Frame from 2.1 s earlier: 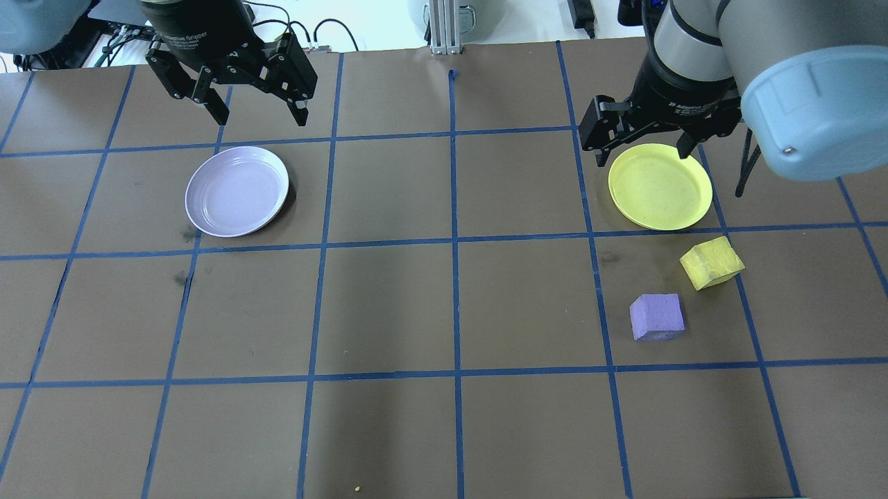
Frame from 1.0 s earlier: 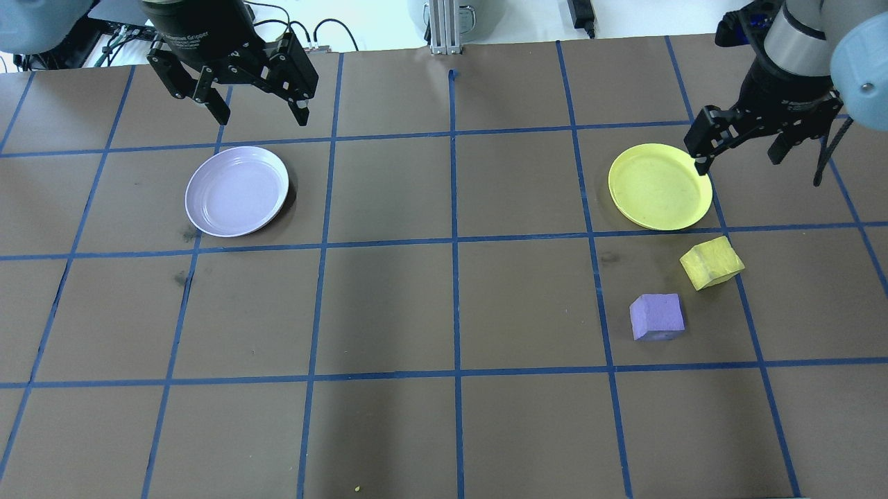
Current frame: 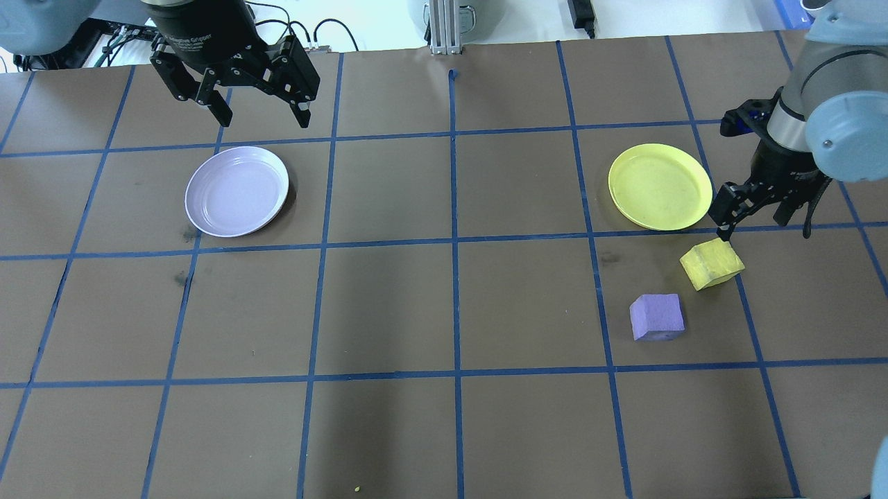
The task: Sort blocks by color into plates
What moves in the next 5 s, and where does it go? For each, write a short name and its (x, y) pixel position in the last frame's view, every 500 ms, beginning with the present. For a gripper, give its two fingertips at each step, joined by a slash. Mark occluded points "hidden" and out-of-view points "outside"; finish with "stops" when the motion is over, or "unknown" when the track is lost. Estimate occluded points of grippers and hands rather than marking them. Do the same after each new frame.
yellow block: (712, 262) (712, 262) (712, 262) (722, 251) (734, 212) (709, 167) (685, 162) (667, 176) (658, 186) stops
robot's right gripper: (717, 248)/(770, 236) (704, 263)/(753, 252) (708, 273)/(724, 270) (713, 254)/(713, 254) (726, 213)/(726, 213) (701, 162)/(701, 162) (665, 161)/(681, 156) (643, 176)/(685, 162) (652, 176)/(697, 162) (653, 205)/(707, 203) (642, 269)/(695, 271)

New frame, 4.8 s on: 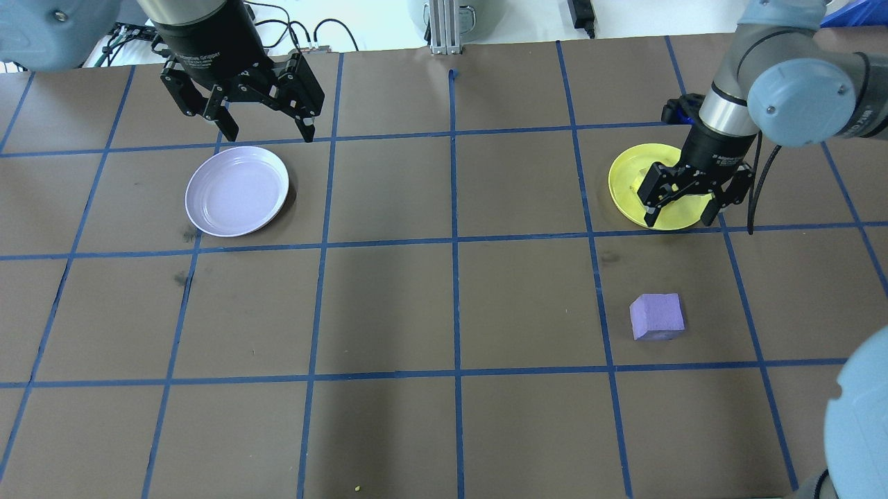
purple block: (656, 316) (656, 316) (655, 316) (655, 310) (651, 279) (566, 239) (478, 242) (402, 252) (383, 264) stops
robot's left gripper: (236, 136)/(307, 137) (232, 136)/(303, 137) (233, 137)/(304, 138) (232, 136)/(303, 138) (226, 135)/(298, 136) (215, 133)/(287, 133) (214, 132)/(286, 131) (214, 131)/(286, 130) (211, 129)/(283, 128) (202, 126)/(276, 124) (202, 127)/(276, 125)
robot's right gripper: (646, 245)/(699, 246) (639, 291)/(692, 293) (656, 329)/(659, 329) (657, 325)/(657, 325) (653, 287)/(653, 287) (571, 250)/(571, 250) (458, 244)/(458, 244) (377, 256)/(411, 269) (351, 263)/(402, 283) (376, 223)/(428, 246) (488, 183)/(545, 192)

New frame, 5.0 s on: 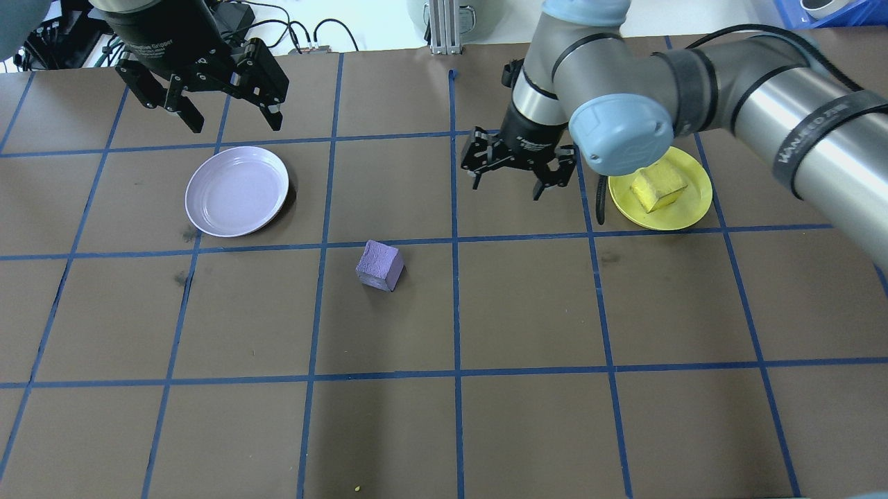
robot's left gripper: (202, 127)/(276, 125) (204, 128)/(277, 126) (206, 130)/(278, 128) (208, 136)/(280, 134) (244, 156)/(308, 161) (311, 199)/(366, 207) (338, 234)/(388, 243) (356, 245)/(404, 256) (359, 247)/(406, 259) (360, 254)/(407, 266) (366, 268)/(402, 277)
robot's right gripper: (495, 182)/(552, 190) (577, 175)/(637, 165) (587, 175)/(649, 163) (587, 168)/(649, 156) (588, 166)/(650, 154) (598, 157)/(665, 144) (609, 166)/(682, 153) (609, 173)/(682, 160) stops

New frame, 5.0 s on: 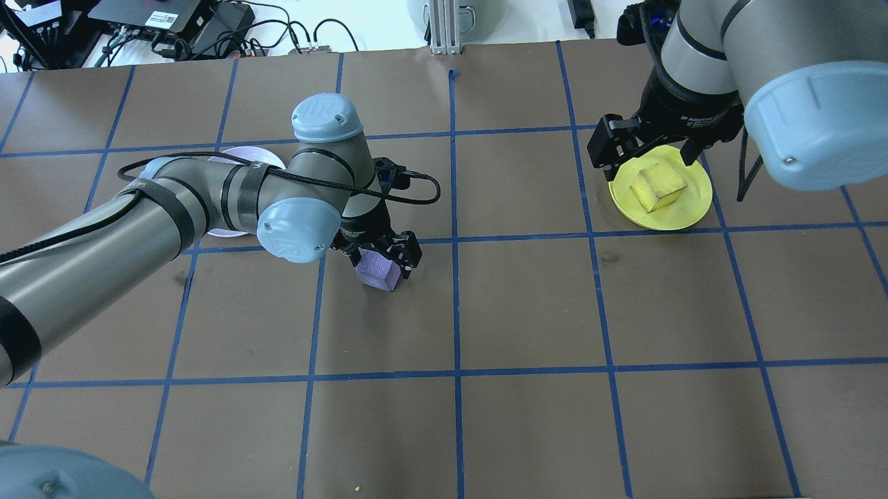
purple block: (380, 265) (382, 267) (353, 246) (287, 193) (218, 168) (215, 173) (223, 176) (224, 176) (226, 191) stops
robot's left gripper: (367, 269)/(401, 277) (383, 274)/(389, 276) (359, 264)/(364, 266) (276, 190)/(283, 191) (211, 170)/(218, 171) (209, 176)/(216, 177) (213, 177)/(230, 179) (201, 174)/(241, 178) (197, 174)/(241, 177) (197, 172)/(241, 174) (212, 163)/(259, 163)

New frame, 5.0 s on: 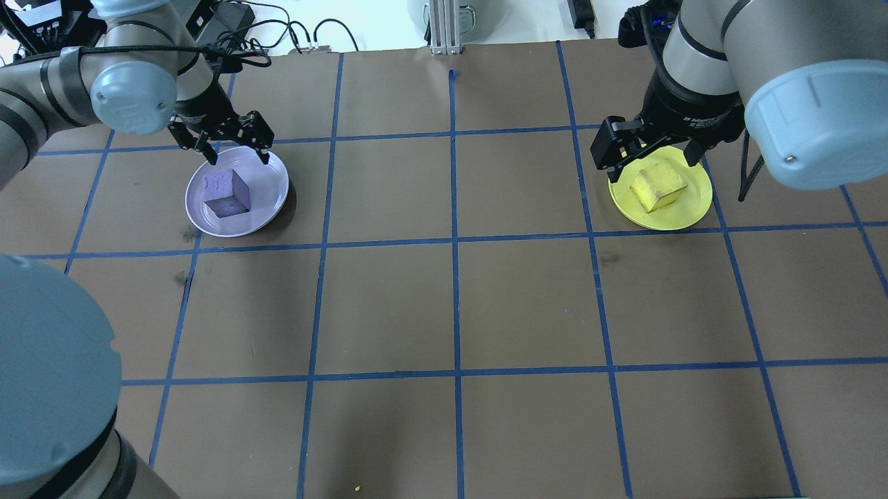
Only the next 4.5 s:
robot's left gripper: (214, 162)/(262, 162) (249, 151)/(306, 149) (224, 150)/(292, 148) stops
robot's right gripper: (613, 177)/(685, 162) (613, 177)/(685, 162) (613, 177)/(686, 163) (613, 179)/(686, 165) (606, 188)/(678, 176) (606, 190)/(678, 176) (607, 192)/(678, 178) (613, 193)/(685, 181) stops

